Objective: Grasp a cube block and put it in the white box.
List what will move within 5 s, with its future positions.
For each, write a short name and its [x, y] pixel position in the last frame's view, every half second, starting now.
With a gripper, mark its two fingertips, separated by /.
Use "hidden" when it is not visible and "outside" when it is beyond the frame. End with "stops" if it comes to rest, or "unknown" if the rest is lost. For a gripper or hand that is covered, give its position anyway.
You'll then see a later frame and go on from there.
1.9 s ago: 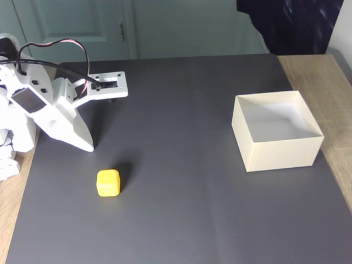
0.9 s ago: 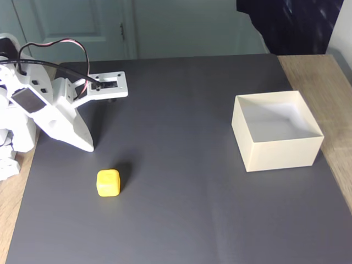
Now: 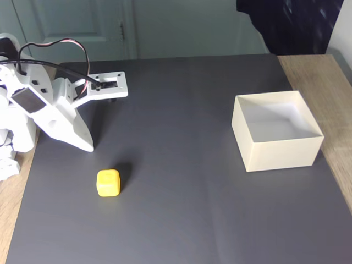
white robot gripper: [92, 150]/[92, 146] [92, 150]/[92, 146] [92, 150]/[92, 146] [92, 150]/[92, 146] [93, 148]/[93, 144] [95, 143]/[96, 138] [97, 144]/[102, 135] [100, 156]/[111, 138] [104, 167]/[121, 142] [96, 178]/[123, 147] [91, 186]/[121, 154]

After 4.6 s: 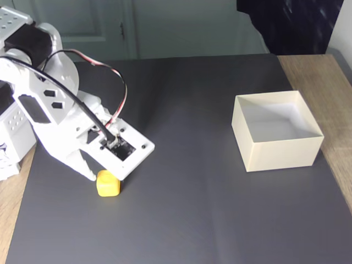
yellow cube: [108, 183] [108, 183] [109, 184] [109, 184] [113, 183] [117, 183] stops
white robot gripper: [94, 179]/[123, 148] [91, 188]/[121, 156] [94, 190]/[119, 163] [97, 192]/[117, 169] [101, 189]/[114, 171] [104, 184]/[113, 168] [105, 181]/[120, 163] [109, 183]/[130, 155] [107, 189]/[135, 155] [108, 196]/[136, 162] [113, 199]/[134, 170]

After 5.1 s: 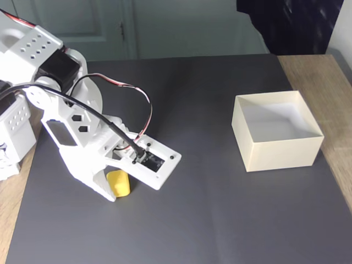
yellow cube: [118, 184] [120, 182] [122, 179] [135, 150] [211, 73] [263, 37] [278, 62] [283, 91] [252, 126] stops
white robot gripper: [114, 200]/[133, 172] [115, 196]/[127, 175] [117, 194]/[128, 173] [131, 166]/[140, 141] [214, 89]/[214, 64] [270, 52]/[265, 28] [284, 76]/[279, 54] [295, 96]/[290, 75] [287, 93]/[283, 72] [258, 68]/[258, 61] [204, 57]/[204, 52]

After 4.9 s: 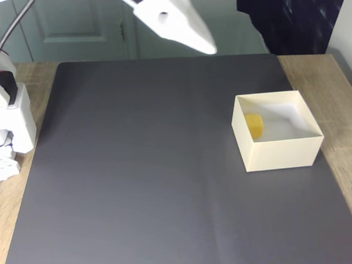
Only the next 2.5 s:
white robot gripper: [215, 52]/[215, 47] [160, 77]/[160, 72] [136, 99]/[136, 94] [133, 104]/[133, 99] [111, 125]/[111, 121] [93, 142]/[93, 138]

